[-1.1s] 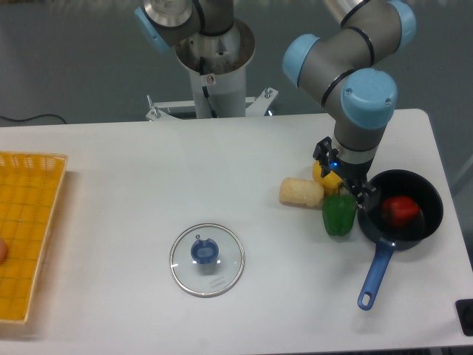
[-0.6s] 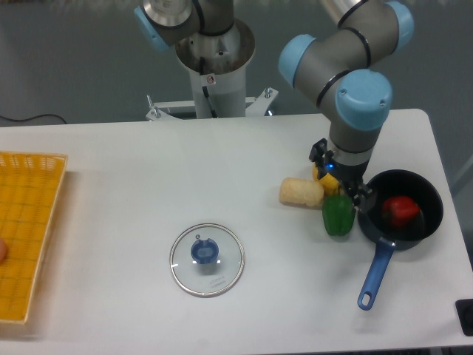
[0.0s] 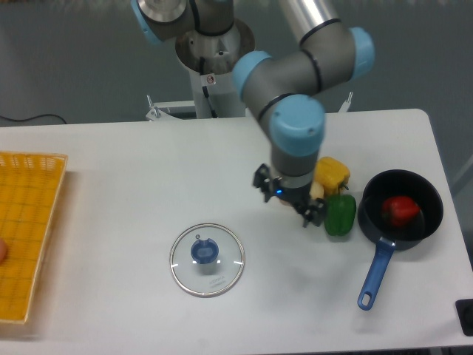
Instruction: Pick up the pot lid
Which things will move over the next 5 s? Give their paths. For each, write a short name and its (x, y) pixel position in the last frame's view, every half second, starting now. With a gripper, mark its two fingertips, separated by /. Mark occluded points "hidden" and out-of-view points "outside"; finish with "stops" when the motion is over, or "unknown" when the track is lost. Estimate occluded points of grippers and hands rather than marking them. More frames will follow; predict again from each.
gripper: (305, 224)/(270, 200) (268, 230)/(227, 219) (238, 227)/(198, 222) (219, 231)/(178, 228) (223, 240)/(183, 239) (224, 246)/(184, 246) (226, 249)/(188, 250) (227, 251)/(188, 252) (226, 252)/(188, 253) stops

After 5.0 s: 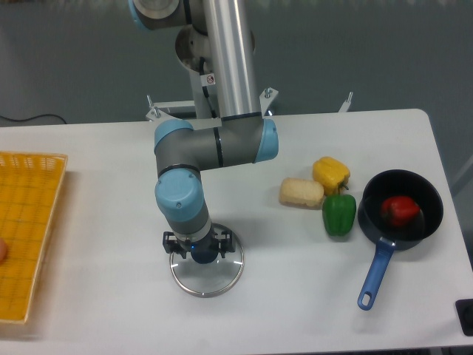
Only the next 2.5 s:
glass pot lid with blue knob: (207, 260) (207, 260) (207, 260) (206, 259) (206, 257) (213, 249)
gripper: (223, 254)/(187, 255) (223, 255)/(187, 255) (221, 255)/(190, 256) (218, 255)/(193, 256) (217, 254)/(193, 255) (223, 247)/(199, 247)

